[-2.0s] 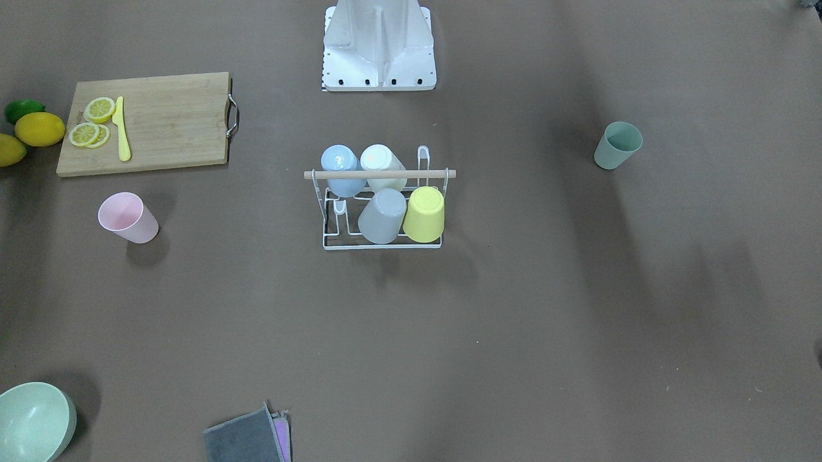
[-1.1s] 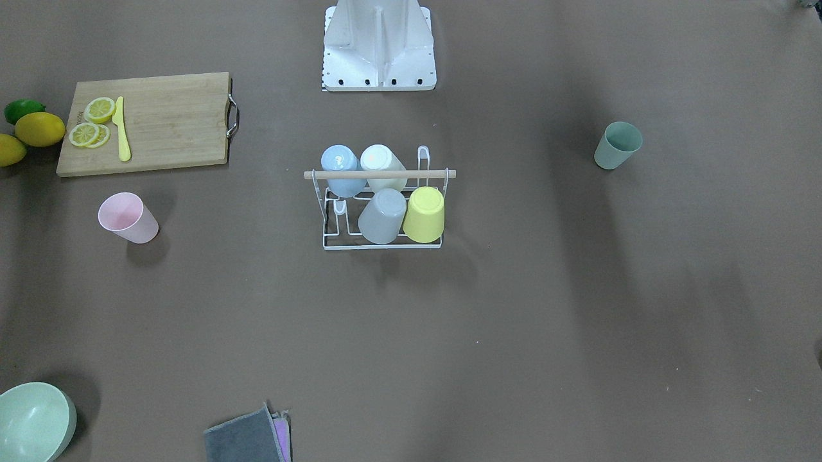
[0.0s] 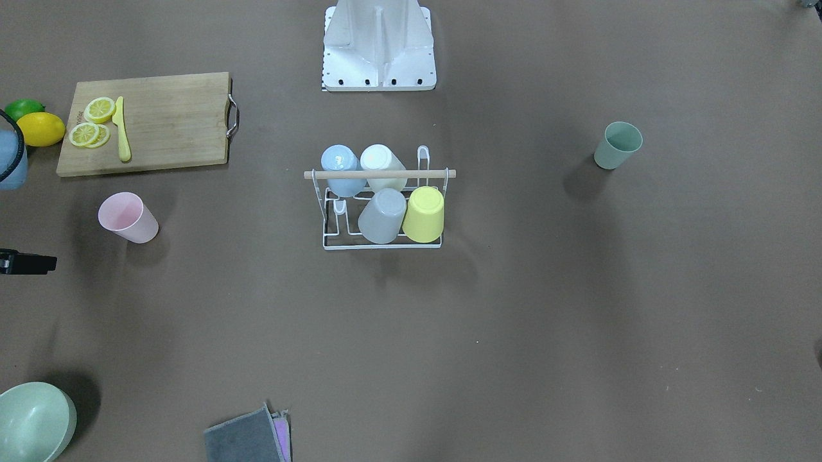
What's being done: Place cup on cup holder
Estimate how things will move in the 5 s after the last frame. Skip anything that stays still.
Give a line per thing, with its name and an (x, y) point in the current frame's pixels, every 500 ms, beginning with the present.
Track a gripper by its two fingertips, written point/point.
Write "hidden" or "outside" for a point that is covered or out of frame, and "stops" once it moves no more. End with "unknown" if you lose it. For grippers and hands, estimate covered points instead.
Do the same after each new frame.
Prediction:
robot's left gripper: outside outside outside/(772, 244) (753, 209)/(702, 220) (700, 203)/(657, 216) (668, 191)/(628, 202) (660, 182)/(620, 192) (649, 170)/(610, 178) (641, 162)/(601, 169) (637, 145)/(598, 150) (637, 141)/(598, 146)
robot's right gripper: (51, 263)/outside (90, 265)/(35, 260) (117, 267)/(63, 272) (139, 251)/(89, 254) (142, 241)/(95, 246) (142, 235)/(97, 240) (149, 233)/(104, 237) (152, 231)/(107, 235) (152, 232)/(106, 236) (148, 233)/(102, 237) (145, 234)/(100, 238)

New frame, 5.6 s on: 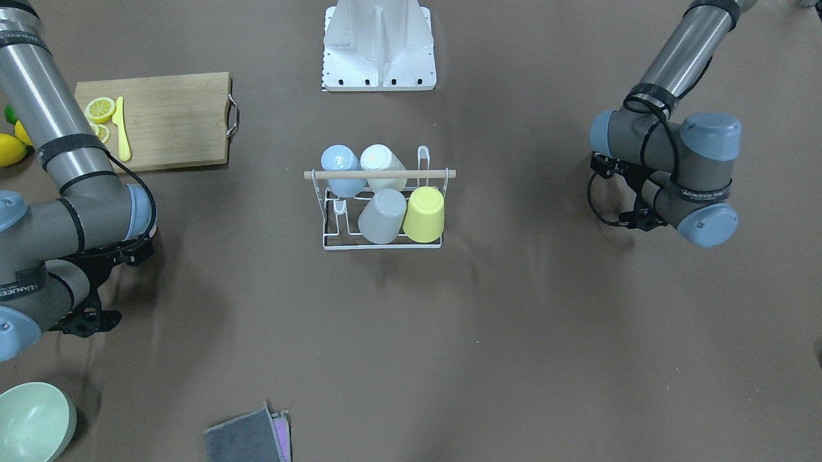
pink cup: (128, 218) hidden hidden hidden hidden hidden hidden hidden (123, 248) (140, 248) (156, 246)
green cup: hidden hidden hidden hidden hidden (710, 187) (699, 193) (684, 200) (662, 204) (571, 175) (490, 150)
robot's left gripper: (632, 147)/(595, 150) (625, 140)/(597, 143) (623, 139)/(596, 142) (628, 145)/(600, 150) (651, 168)/(624, 175) (701, 194)/(674, 202) (746, 243)/(719, 250) (757, 292)/(727, 295) (682, 240)/(648, 213) (577, 173)/(544, 127) (499, 182)/(469, 145)
robot's right gripper: (148, 237)/(103, 240) (152, 234)/(108, 237) (156, 229)/(112, 231) (154, 224)/(112, 226) (154, 221)/(115, 223) (153, 220)/(119, 222) (138, 231)/(102, 234) (115, 239)/(80, 247) (148, 243)/(129, 266) (176, 240)/(170, 275) (165, 215)/(176, 263)

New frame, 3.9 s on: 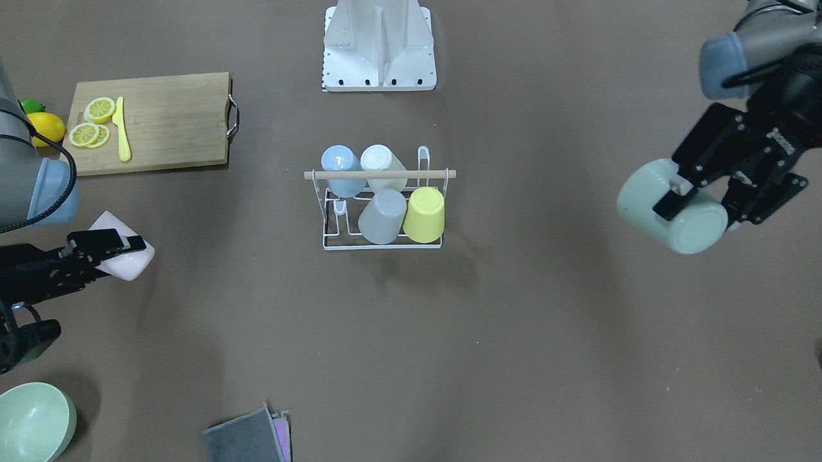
pink cup: (121, 248) (138, 248) (155, 247) (167, 236) (184, 227) (227, 224) (267, 218) (296, 203) (320, 192) (329, 189) (334, 187)
green cup: (672, 207) (581, 178) (494, 152) (453, 140) (420, 131) (421, 133) (422, 136) (426, 141) (427, 150) (425, 163) (425, 163)
robot's left gripper: (698, 248)/(664, 225) (586, 176)/(552, 130) (505, 181)/(475, 142) (460, 172)/(430, 140) (429, 144)/(401, 113) (430, 141)/(402, 112) (437, 153)/(409, 126) (440, 158)/(412, 131) (450, 160)/(412, 128) (462, 151)/(417, 114) (594, 212)/(524, 191)
robot's right gripper: (144, 243)/(123, 264) (175, 242)/(167, 275) (168, 218)/(177, 264) (149, 202)/(162, 250) (196, 195)/(204, 235) (236, 195)/(241, 230) (277, 188)/(285, 220) (310, 172)/(321, 201) (327, 164)/(341, 192) (335, 161)/(349, 189) (342, 158)/(357, 185)

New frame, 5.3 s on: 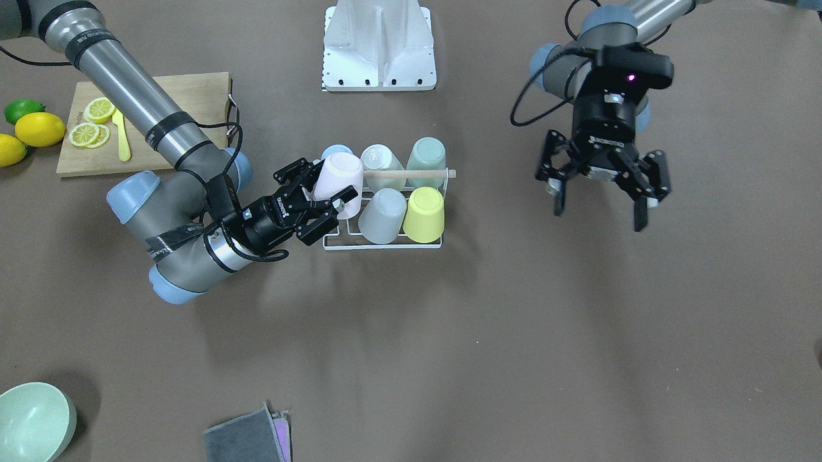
pink cup: (338, 185) (342, 219) stops
robot's left gripper: (706, 267)/(626, 266) (784, 303)/(712, 310) (819, 264)/(756, 271) outside/(783, 210) outside/(800, 160) outside/(803, 142) outside/(795, 152) stops
robot's right gripper: (338, 157)/(356, 193) (334, 160)/(353, 201) (311, 173)/(331, 230) (275, 219)/(296, 266) (217, 262)/(225, 266) (186, 247)/(168, 230) (133, 205)/(88, 198) (84, 184)/(35, 192) (36, 173)/outside outside outside

